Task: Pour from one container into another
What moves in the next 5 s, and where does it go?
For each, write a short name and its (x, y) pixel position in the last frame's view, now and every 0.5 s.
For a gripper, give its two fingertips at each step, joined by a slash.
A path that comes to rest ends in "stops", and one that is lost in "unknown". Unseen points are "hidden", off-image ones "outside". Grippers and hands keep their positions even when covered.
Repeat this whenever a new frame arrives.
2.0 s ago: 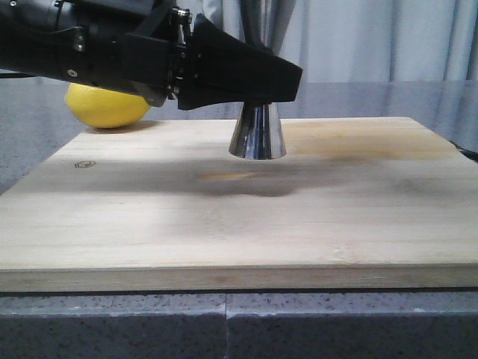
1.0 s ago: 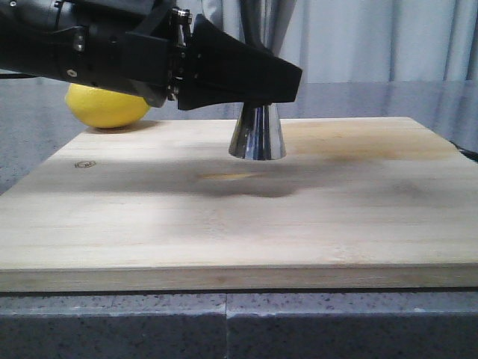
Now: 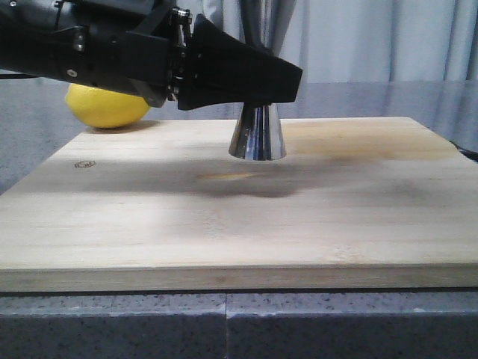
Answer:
steel double-cone jigger: (261, 75) (261, 75) (261, 75) (260, 77) (259, 79) (258, 78) (257, 78) (256, 78) (254, 78) (251, 76) (235, 70)
small clear glass beaker: hidden hidden hidden hidden hidden hidden hidden hidden (329, 4) (348, 15) (358, 37)
robot's left gripper: (296, 85)/(299, 86) (296, 85)/(299, 86) (296, 85)/(299, 86) (296, 85)/(299, 86) (296, 85)/(299, 86) (296, 85)/(299, 86) (296, 86)/(299, 86) (296, 86)/(299, 86) (296, 86)/(299, 86) (291, 84)/(295, 85) (276, 80)/(280, 80)
robot's right gripper: outside outside outside outside outside outside outside outside outside (355, 0)/outside (364, 24)/(383, 20)

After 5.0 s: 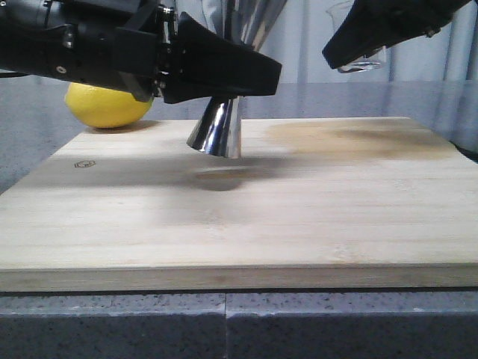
steel double-cone jigger: (235, 70) (229, 65) (229, 63) (229, 62) (229, 62) (229, 62) (228, 62) (228, 62) (222, 61) (216, 65) (217, 57)
small clear glass beaker: (358, 37) (373, 71) (379, 99) (377, 110) stops
robot's left gripper: (276, 80)/(280, 80) (270, 72)/(274, 71) (270, 68)/(273, 67) (270, 68)/(273, 67) (270, 68)/(273, 67) (270, 68)/(273, 67) (270, 68)/(273, 67) (270, 68)/(273, 68) (268, 67)/(271, 68) (252, 68)/(255, 69) (257, 54)/(260, 56)
robot's right gripper: (364, 24)/(383, 20) (377, 57)/(396, 51) (393, 75)/(413, 67) (376, 103)/(394, 95) (374, 103)/(392, 95) (374, 108)/(399, 98) (385, 60)/(417, 51) outside outside stops

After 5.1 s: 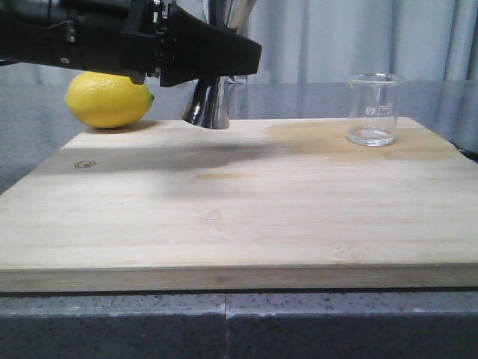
steel double-cone jigger: (218, 55) (218, 55) (221, 40) (222, 25) (220, 16) (217, 4) hidden (198, 16) (206, 31) (214, 45) (222, 58)
robot's left gripper: (257, 56)/(260, 58) (257, 59)/(260, 60) (262, 32)/(266, 31) (264, 20)/(267, 19) (266, 5)/(269, 2) outside outside outside (247, 20)/(249, 20) (256, 54)/(259, 55) (259, 65)/(262, 67)

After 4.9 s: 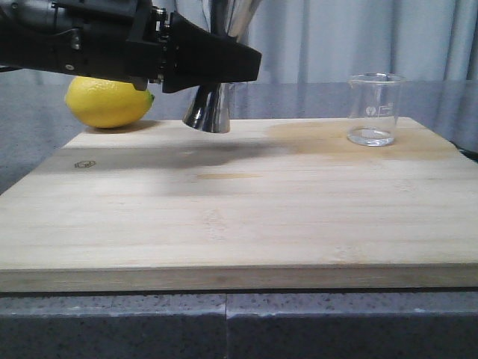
steel double-cone jigger: (220, 58) (227, 64) (229, 76) (229, 81) (228, 87) (226, 87) (225, 88) (226, 89) (227, 90) stops
robot's left gripper: (257, 65)/(260, 67) (262, 65)/(265, 67) (263, 87)/(265, 89) (263, 94)/(266, 95) (261, 101)/(264, 103) (261, 102)/(264, 103) (259, 105)/(263, 106) (261, 109)/(264, 109) (262, 108)/(265, 109) (264, 113)/(267, 113) (265, 114)/(267, 114)

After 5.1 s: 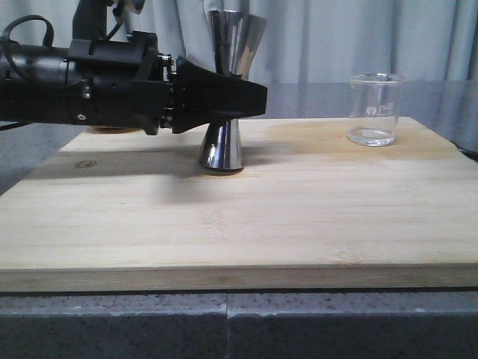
steel double-cone jigger: (229, 91) (229, 91) (228, 92) (228, 92) (226, 93) (224, 95) (221, 99) stops
robot's left gripper: (265, 114)/(267, 114) (265, 114)/(267, 114) (263, 119)/(266, 120) (263, 119)/(266, 120) (263, 120)/(266, 121) (261, 131)/(265, 133) (257, 149)/(263, 152) (254, 148)/(261, 152) (252, 144)/(260, 149) (244, 115)/(251, 118) (238, 122)/(244, 125)

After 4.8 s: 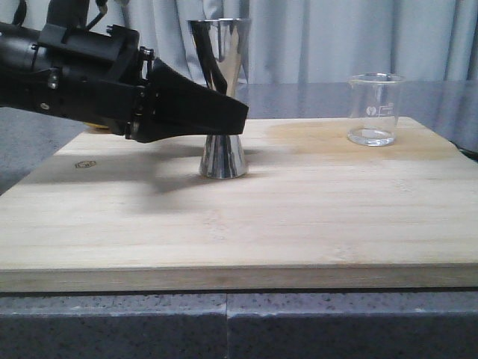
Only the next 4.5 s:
robot's left gripper: (239, 117)/(245, 121) (231, 105)/(235, 108) (184, 82)/(183, 84) outside outside outside outside outside outside outside

